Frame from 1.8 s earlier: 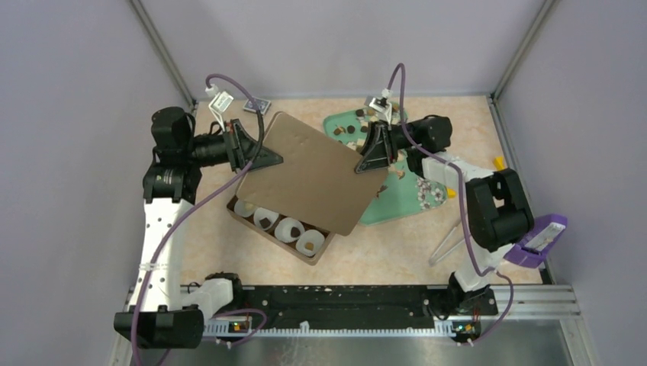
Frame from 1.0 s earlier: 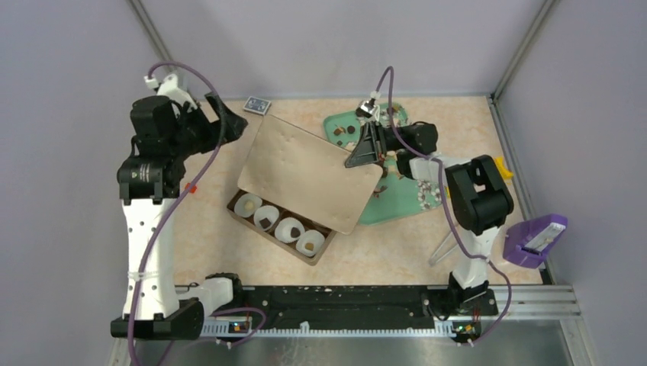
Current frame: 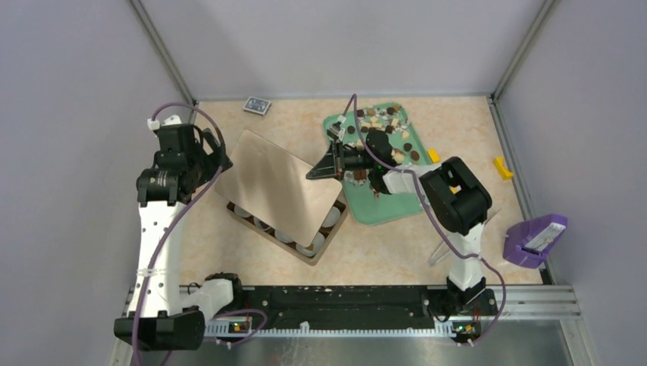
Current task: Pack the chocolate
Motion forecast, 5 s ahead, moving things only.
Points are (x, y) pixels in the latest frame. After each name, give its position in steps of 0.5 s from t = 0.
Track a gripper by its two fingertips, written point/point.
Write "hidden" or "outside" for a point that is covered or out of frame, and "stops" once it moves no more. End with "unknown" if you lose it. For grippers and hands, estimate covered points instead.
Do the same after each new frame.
brown box lid: (277, 187) (277, 199) (279, 201) (278, 204) (279, 206) (280, 206) (282, 209) (286, 210) (289, 210) stops
robot's left gripper: (196, 179)/(225, 161) (203, 195)/(229, 176) (211, 201)/(236, 183) (210, 201)/(235, 182) (211, 204)/(236, 185) (218, 214)/(242, 195) (222, 217)/(245, 200) (229, 219)/(252, 201) (235, 218)/(257, 200) (238, 216)/(259, 199) (241, 217)/(263, 200)
robot's right gripper: (306, 177)/(306, 179) (303, 188)/(304, 189) (305, 190)/(306, 192) (304, 189)/(304, 190) (306, 194)/(306, 196) (306, 194)/(306, 196) (308, 197)/(308, 199) (311, 199)/(312, 201) (312, 192)/(318, 199) (318, 192)/(329, 196) (330, 189)/(347, 190)

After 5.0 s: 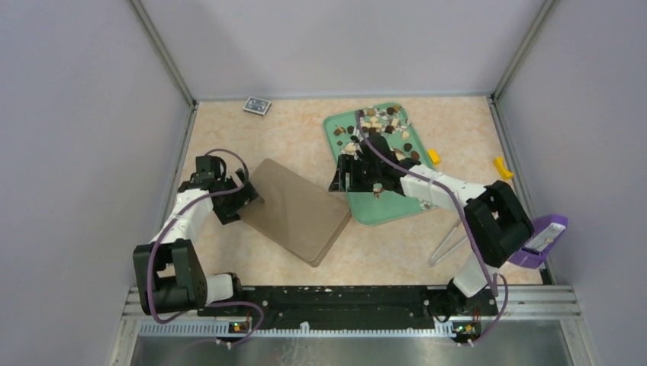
robot's left gripper: (241, 217)/(263, 200) (244, 213)/(265, 196) (245, 214)/(266, 198) (244, 212)/(266, 197) (242, 210)/(264, 195) (229, 187)/(252, 173) (246, 199)/(267, 185) (241, 175)/(263, 162) (273, 165)/(294, 154) (272, 161)/(294, 149) (218, 168)/(247, 156)
robot's right gripper: (330, 189)/(347, 190) (320, 203)/(334, 199) (325, 211)/(340, 207) (332, 208)/(349, 202) (336, 213)/(353, 206) (321, 208)/(340, 198) (317, 232)/(334, 219) (311, 209)/(331, 196) (321, 204)/(340, 195) (329, 196)/(353, 188) (402, 130)/(440, 134)

